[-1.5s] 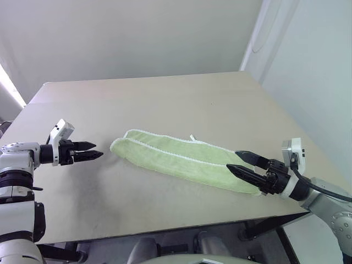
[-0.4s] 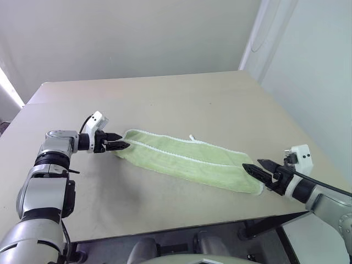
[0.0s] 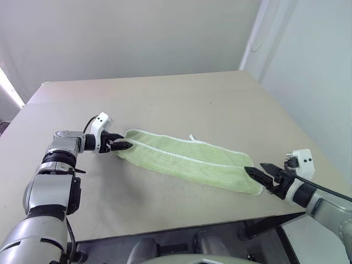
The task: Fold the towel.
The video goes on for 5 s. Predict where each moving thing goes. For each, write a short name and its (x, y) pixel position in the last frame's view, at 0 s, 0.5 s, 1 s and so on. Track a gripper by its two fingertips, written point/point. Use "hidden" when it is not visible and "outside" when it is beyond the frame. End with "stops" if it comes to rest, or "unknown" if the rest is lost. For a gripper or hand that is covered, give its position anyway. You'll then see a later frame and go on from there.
light green towel: (186, 162) (186, 162) (186, 162) (186, 162) (189, 145) (197, 110) (195, 111) (178, 153) (178, 163) (183, 163) (185, 163)
left gripper: (125, 138)/(133, 145) (126, 139)/(131, 144) (126, 141)/(129, 143) (127, 141)/(129, 142) (126, 122)/(128, 124) (125, 83)/(127, 84) (120, 95)/(122, 97) (104, 137)/(106, 139) (108, 144)/(110, 146) (119, 140)/(122, 142) (116, 131)/(124, 138)
right gripper: (260, 164)/(244, 167) (259, 168)/(243, 171) (259, 172)/(243, 175) (255, 174)/(247, 176) (260, 148)/(255, 149) (274, 92)/(271, 93) (273, 103)/(270, 104) (258, 161)/(253, 162) (256, 176)/(252, 177) (259, 172)/(255, 173) (262, 170)/(254, 170)

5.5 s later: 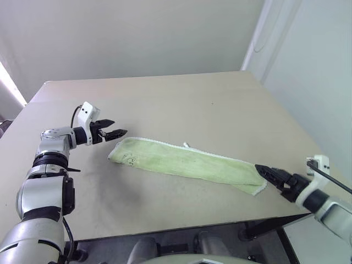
light green towel: (185, 163) (185, 163) (187, 163) (192, 162) (200, 161) (193, 160) (179, 160) (176, 160) (176, 160) (176, 160) (173, 160)
left gripper: (115, 122)/(128, 131) (134, 127)/(143, 139) (138, 129)/(147, 141) (137, 130)/(146, 142) (136, 132)/(144, 144) (135, 132)/(144, 144) (135, 132)/(144, 144) (135, 132)/(144, 143) (134, 132)/(143, 143) (134, 131)/(143, 143) (120, 140)/(129, 148)
right gripper: (265, 169)/(255, 164) (243, 189)/(237, 175) (242, 191)/(238, 173) (252, 183)/(249, 168) (266, 172)/(264, 165) (247, 155)/(246, 152) (210, 159)/(208, 159) (207, 149)/(199, 151) (216, 131)/(200, 134) (211, 147)/(193, 152) (209, 146)/(191, 155)

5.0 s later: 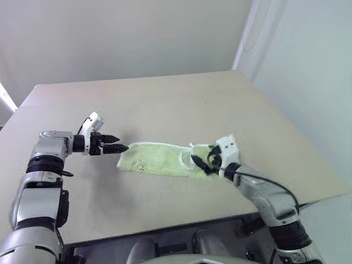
light green towel: (173, 160) (171, 160) (171, 160) (171, 160) (158, 153) (169, 157) (181, 160) (183, 161) (181, 162) (179, 161) (179, 161)
left gripper: (120, 140)/(129, 148) (125, 156)/(129, 158) (128, 159)/(131, 160) (129, 161)/(131, 162) (114, 142)/(116, 143) (143, 137)/(145, 139) (182, 150)/(183, 153) (188, 160)/(189, 162) (196, 155)/(192, 170) (178, 103)/(181, 120) (176, 127)/(179, 143)
right gripper: (209, 146)/(191, 155) (207, 133)/(189, 139) (202, 145)/(187, 158) (205, 152)/(190, 168) (211, 158)/(197, 177) (210, 160)/(196, 178) (215, 163)/(199, 180) (217, 163)/(200, 180) (216, 163)/(200, 180) (212, 128)/(193, 142) (196, 141)/(180, 153)

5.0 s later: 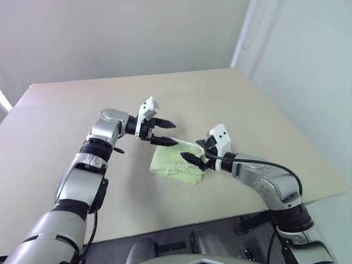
light green towel: (179, 161) (177, 161) (177, 161) (178, 161) (175, 161) (175, 161) (175, 161) (174, 161) (173, 161) (175, 160) (198, 138)
left gripper: (176, 127)/(179, 143) (172, 155)/(170, 174) (170, 159)/(168, 178) (170, 153)/(168, 172) (173, 134)/(172, 152) (141, 136)/(144, 153) (138, 142)/(141, 160) (140, 143)/(142, 162) (141, 144)/(144, 163) (143, 142)/(145, 161) (145, 142)/(148, 161)
right gripper: (196, 141)/(180, 153) (192, 152)/(175, 164) (194, 155)/(177, 167) (195, 151)/(179, 164) (199, 128)/(184, 142) (181, 154)/(175, 179) (170, 157)/(166, 182) (169, 160)/(164, 183) (169, 166)/(164, 178) (171, 163)/(170, 167) (196, 135)/(194, 137)

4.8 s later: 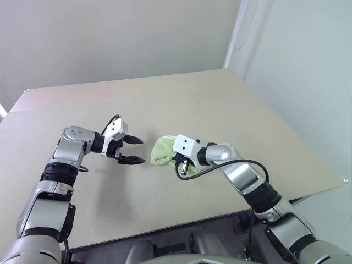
light green towel: (177, 156) (228, 112) (277, 102) (247, 135) (230, 151) (227, 153) stops
left gripper: (144, 142)/(146, 161) (148, 142)/(151, 161) (150, 142)/(153, 161) (152, 142)/(154, 160) (153, 139)/(156, 158) (153, 140)/(155, 158) (152, 141)/(154, 160) (151, 142)/(154, 160) stops
right gripper: (174, 157)/(173, 159) (228, 103)/(226, 105) (276, 91)/(274, 92) (242, 128)/(240, 129) (221, 151)/(219, 154) (219, 149)/(208, 160) (218, 135)/(202, 148) (227, 132)/(209, 139) (230, 137)/(213, 142) (228, 138)/(212, 145) (236, 126)/(217, 131)

